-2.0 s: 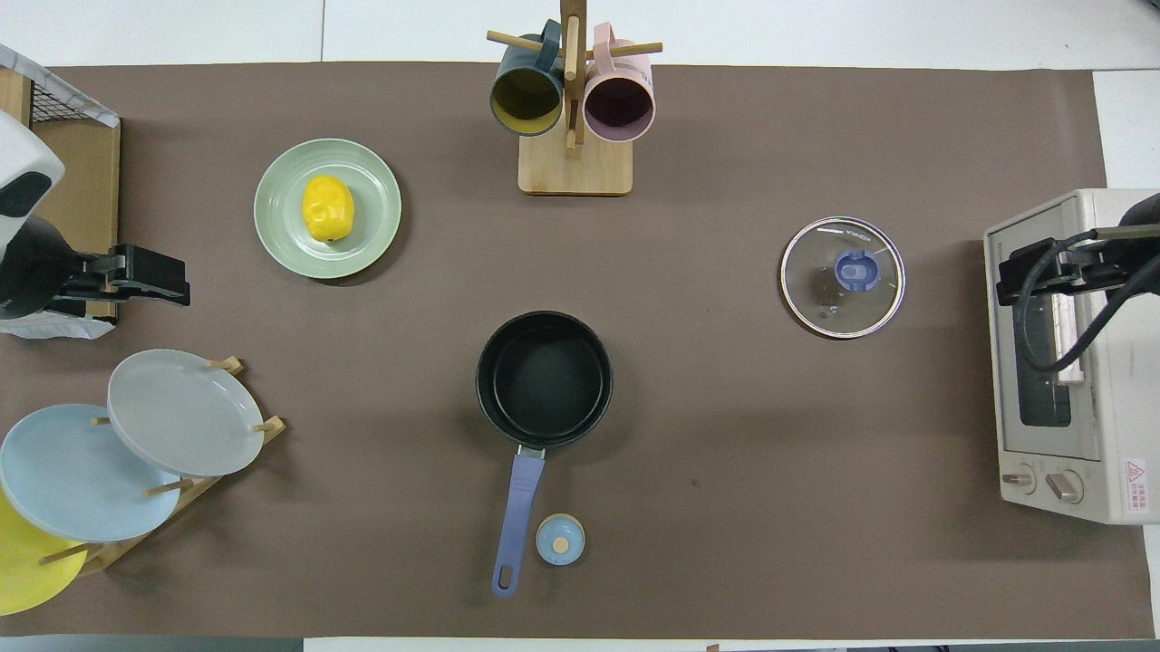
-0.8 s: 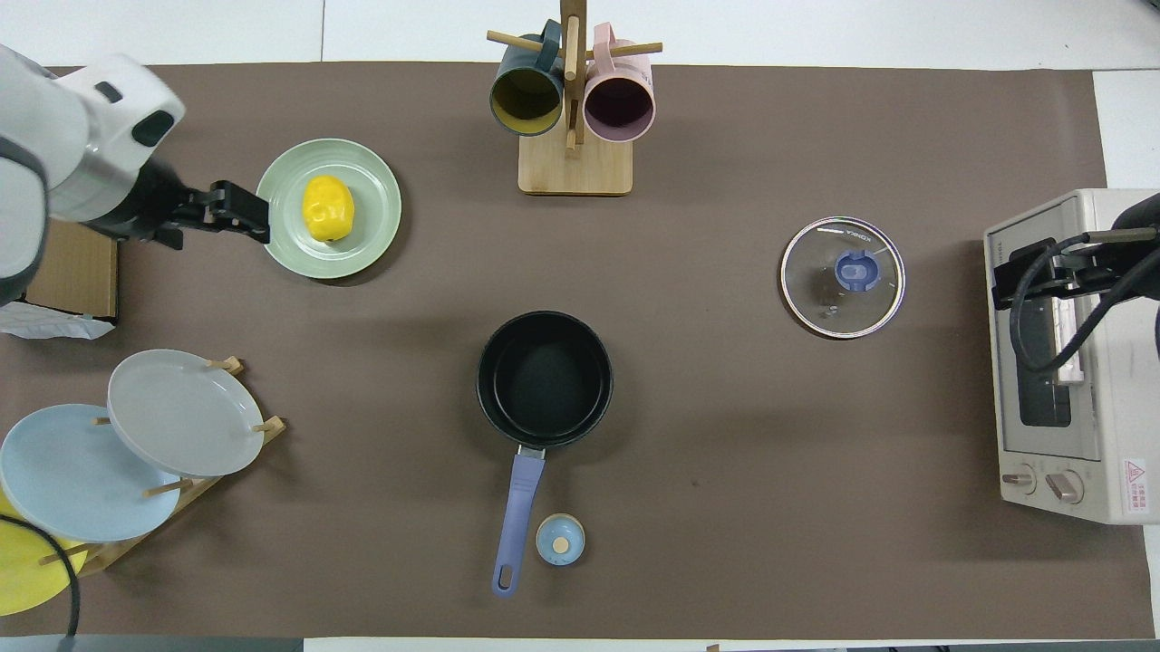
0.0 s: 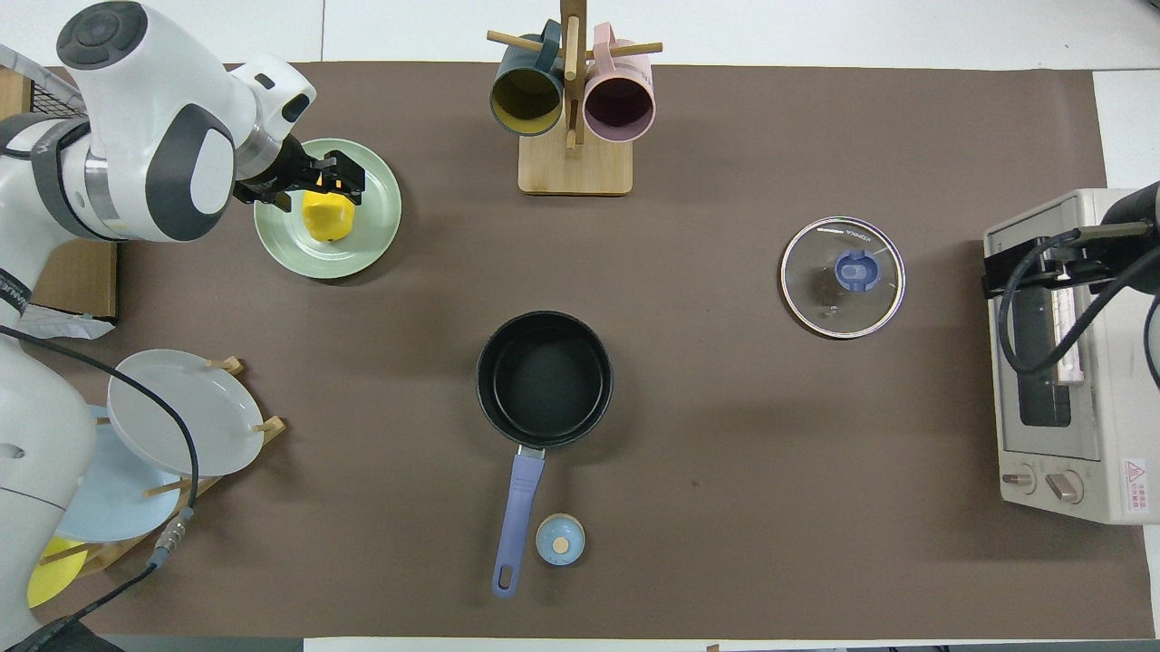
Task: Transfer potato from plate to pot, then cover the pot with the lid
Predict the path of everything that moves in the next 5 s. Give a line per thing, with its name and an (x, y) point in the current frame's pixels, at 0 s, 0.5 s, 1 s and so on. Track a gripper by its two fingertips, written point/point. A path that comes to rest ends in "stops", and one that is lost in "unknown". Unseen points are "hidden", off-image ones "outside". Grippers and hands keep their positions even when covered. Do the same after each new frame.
yellow potato: (328, 208) (328, 208) (326, 203) (376, 223) (490, 326) (529, 365) (546, 386) hidden hidden (542, 404) (542, 404)
glass lid with blue knob: (843, 277) (843, 277) (843, 277) (843, 277) (843, 277) (859, 261) (895, 267) (839, 283) (837, 286) (820, 291) (740, 295)
robot's left gripper: (350, 191)/(286, 202) (357, 195)/(299, 212) (343, 192)/(301, 203) (388, 202)/(334, 214) (536, 329)/(486, 334) (548, 353)/(501, 357) (567, 378)/(521, 380) (566, 404)/(521, 406) (570, 404)/(516, 407) (534, 345)/(459, 355) (305, 237)/(215, 245)
robot's right gripper: (1052, 276)/(960, 281) (928, 276)/(855, 283) (889, 273)/(826, 286) (882, 267)/(822, 284) (870, 270)/(830, 282) (875, 248)/(831, 265) (942, 244)/(887, 263) (878, 263)/(824, 281) (874, 268)/(820, 286) (854, 273)/(800, 291) (763, 281)/(707, 295)

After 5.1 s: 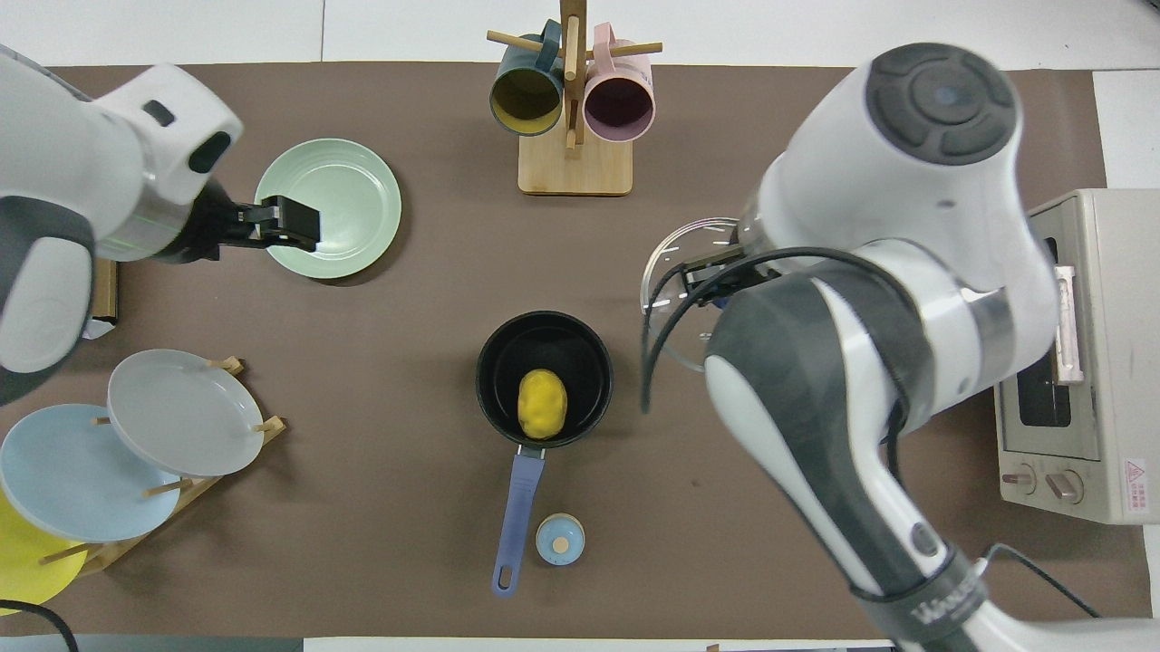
glass lid with blue knob: (721, 295) (518, 378) (521, 375) (525, 375) (532, 376) (538, 375) stops
robot's left gripper: (261, 234)/(170, 239) (193, 239)/(96, 243) (190, 251)/(93, 256) (152, 274)/(46, 280) (153, 297)/(49, 299) stops
robot's right gripper: (709, 295)/(653, 307) (527, 383)/(476, 392) (541, 368)/(491, 375) (545, 376)/(496, 384) (564, 381)/(514, 387) (567, 376)/(517, 379) (566, 381)/(516, 382) (567, 383)/(517, 383) (576, 388)/(503, 389) (631, 326)/(547, 325) (869, 286)/(772, 287)

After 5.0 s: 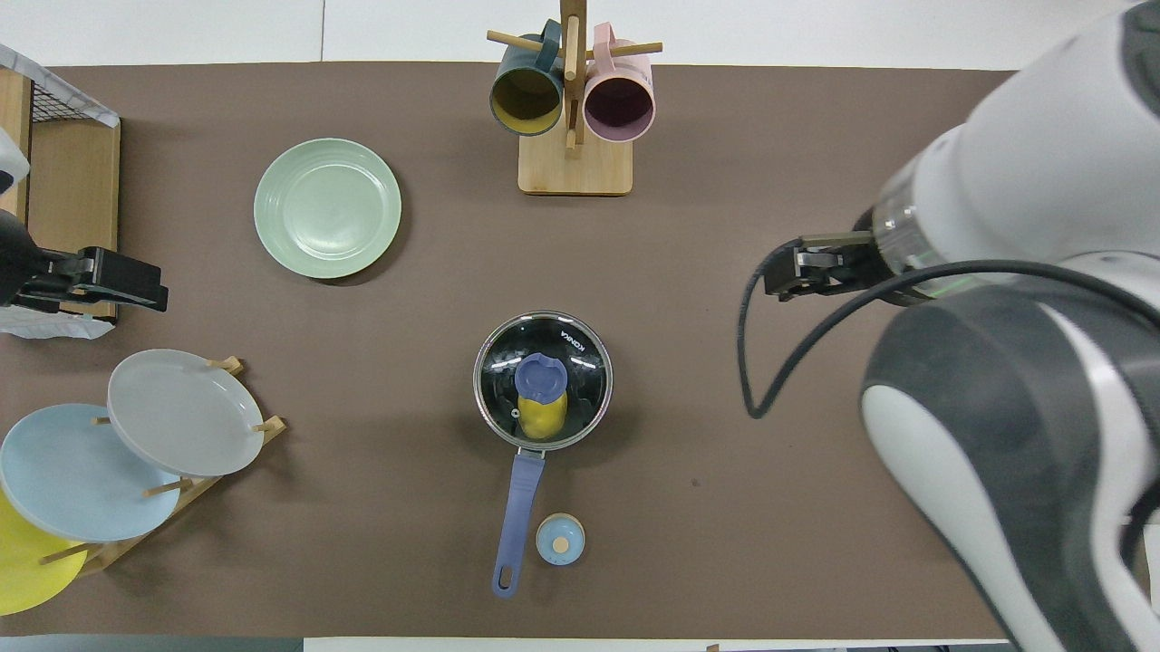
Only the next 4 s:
robot's right gripper: (881, 288)/(783, 289) (1008, 302)/(902, 314) (1082, 300)/(978, 315) (1095, 323)/(992, 333) (1098, 323)/(995, 333) (1099, 320)/(997, 330) (1108, 321)/(1006, 329) (1119, 321)/(1016, 327) (1119, 320)/(1017, 326)

